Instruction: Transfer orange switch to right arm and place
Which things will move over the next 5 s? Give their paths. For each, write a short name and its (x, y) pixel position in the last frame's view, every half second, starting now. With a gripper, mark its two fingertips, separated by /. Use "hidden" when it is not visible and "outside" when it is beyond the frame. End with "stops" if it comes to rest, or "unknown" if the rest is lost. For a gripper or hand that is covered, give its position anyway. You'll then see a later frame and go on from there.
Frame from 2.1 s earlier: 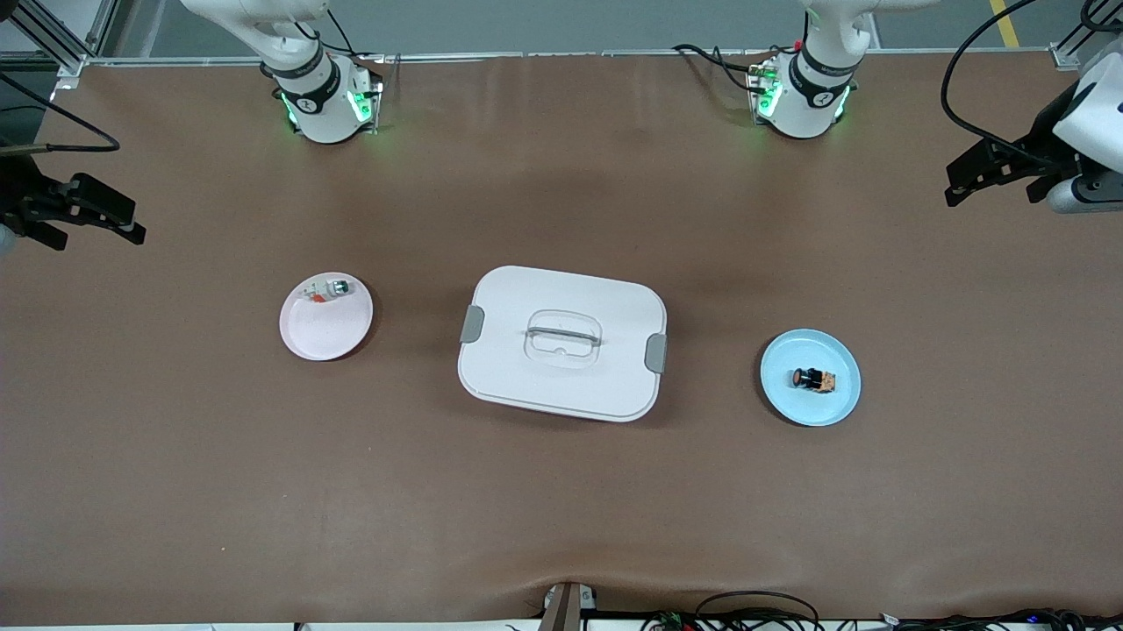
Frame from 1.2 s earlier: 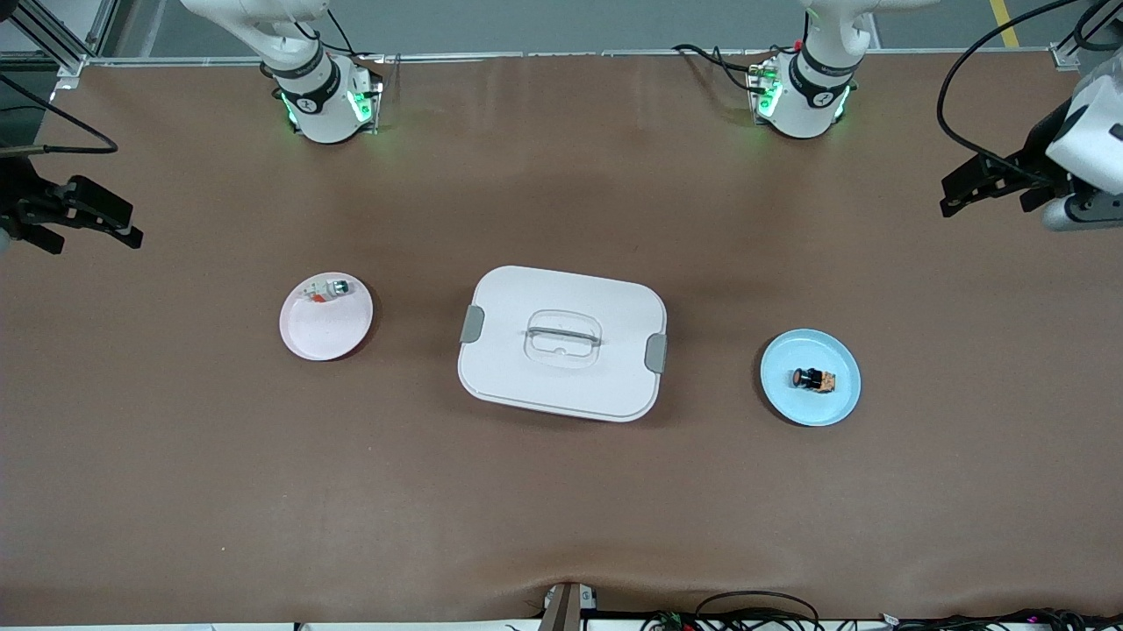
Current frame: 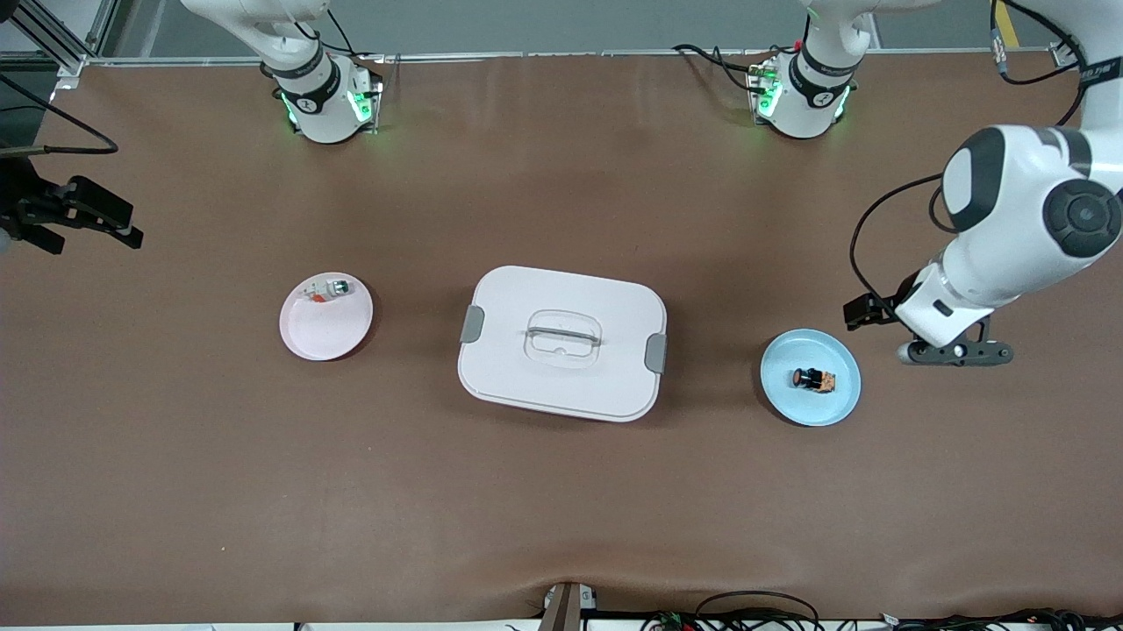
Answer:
black and orange switch: (814, 380) (814, 380) (814, 380) (814, 380) (814, 380) (814, 380) (815, 379) (814, 366) (811, 347) hidden (637, 265)
robot's left gripper: (852, 326)/(909, 326) (824, 363)/(876, 367) (811, 375)/(860, 381) (803, 381)/(852, 386) (797, 378)/(844, 384) (794, 377)/(838, 382) (799, 383)/(834, 387) (816, 371)/(855, 376) (802, 352)/(843, 349) (752, 329)/(792, 314) (671, 299)/(699, 268)

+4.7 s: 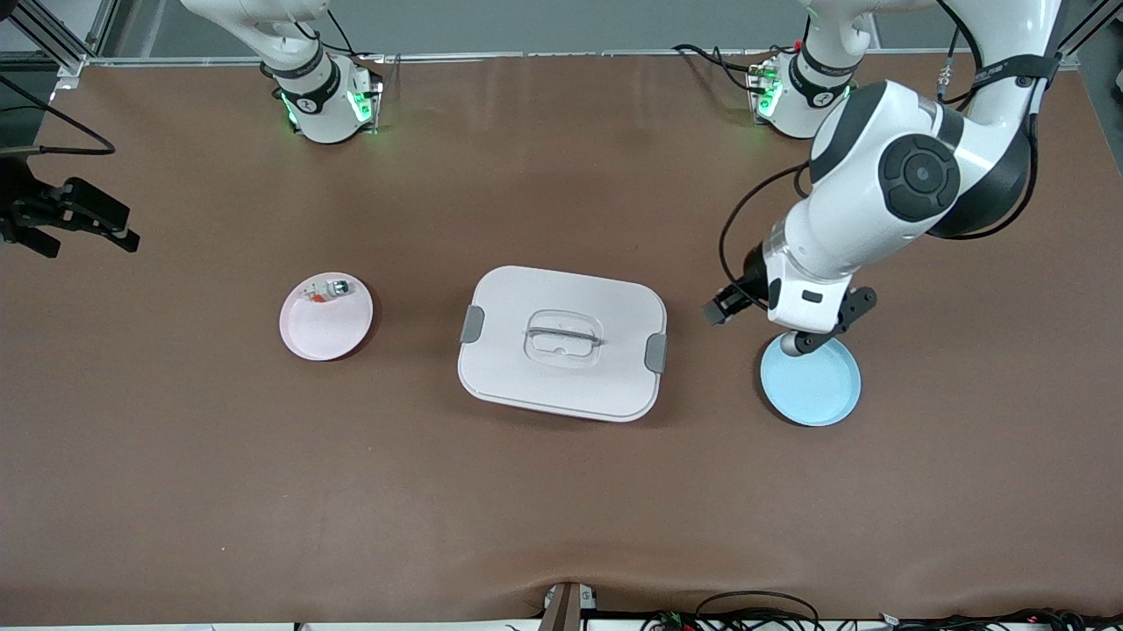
black and orange switch: hidden (636, 264) (571, 248) (525, 238) (511, 228) (511, 229) (511, 229) (512, 236) (514, 254) (517, 272) (456, 284)
robot's left gripper: (712, 315)/(747, 292) (623, 282)/(645, 245) (559, 279)/(567, 236) (518, 272)/(522, 228) (504, 261)/(509, 218) (504, 262)/(510, 219) (505, 264)/(510, 221) (507, 266)/(512, 223) (517, 282)/(522, 224) (572, 310)/(586, 254) (674, 338)/(704, 287)
robot's right gripper: (59, 251)/(133, 246) (149, 253)/(208, 242) (312, 231)/(352, 222) (405, 222)/(440, 209) (471, 228)/(506, 216) (480, 237)/(513, 227) (507, 238)/(535, 229) (519, 239)/(533, 234) (529, 241)/(543, 237) (517, 263)/(535, 253) (451, 283)/(467, 268)

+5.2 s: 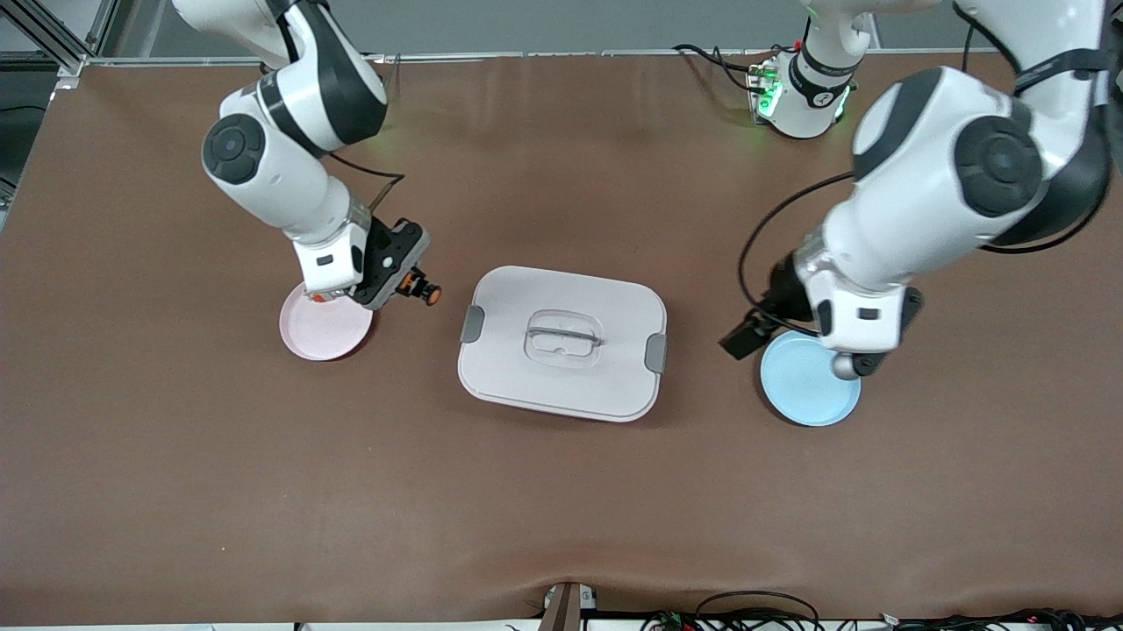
black and orange switch: (421, 289) (361, 303) (340, 304) (324, 306) (330, 312) (335, 320) stops
robot's left gripper: (727, 345)/(767, 301) (842, 341)/(900, 317) (935, 328)/(1001, 314) (959, 292)/(1032, 280) (956, 240)/(1033, 227) (949, 229)/(1024, 217) stops
robot's right gripper: (405, 294)/(418, 276) (346, 312)/(354, 293) (310, 313)/(316, 296) (309, 315)/(313, 299) (316, 320)/(319, 304) (324, 332)/(327, 316) (326, 336)/(329, 322) (321, 351)/(328, 311) (292, 346)/(299, 298) (235, 318)/(261, 273) (160, 289)/(214, 259)

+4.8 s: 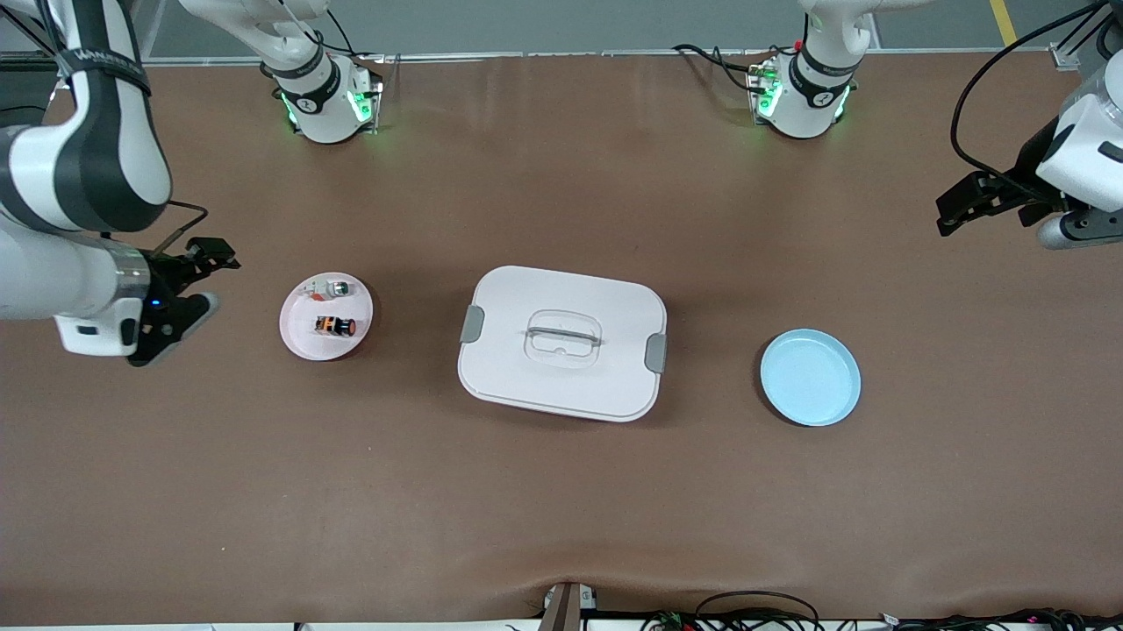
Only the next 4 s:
robot's right gripper: (192, 302)/(234, 264) (123, 275)/(185, 251) (95, 265)/(166, 262) (62, 247)/(138, 244) (77, 241)/(150, 238) (73, 228)/(145, 226) (66, 241)/(139, 239) stops

